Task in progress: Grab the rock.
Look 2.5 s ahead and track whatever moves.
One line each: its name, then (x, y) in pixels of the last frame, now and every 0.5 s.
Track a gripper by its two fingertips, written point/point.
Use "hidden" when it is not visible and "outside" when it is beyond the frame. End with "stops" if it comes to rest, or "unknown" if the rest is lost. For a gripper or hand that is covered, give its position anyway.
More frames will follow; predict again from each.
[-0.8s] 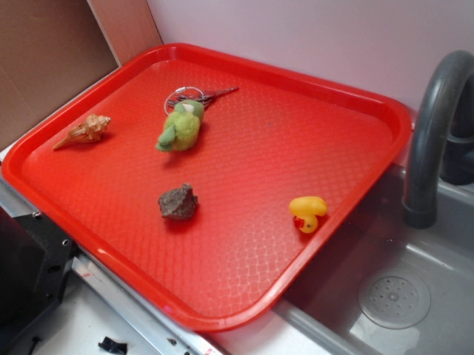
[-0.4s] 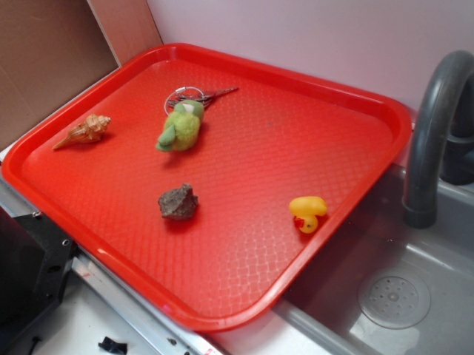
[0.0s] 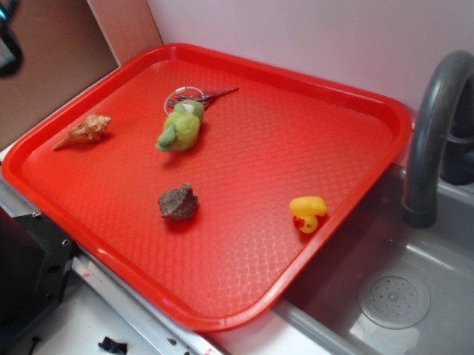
robot's right gripper: outside/(14, 55) (105, 92)/(105, 130) (166, 158)/(163, 202) (185, 198)/(180, 246) (181, 204)/(181, 241) (152, 168)/(165, 197)

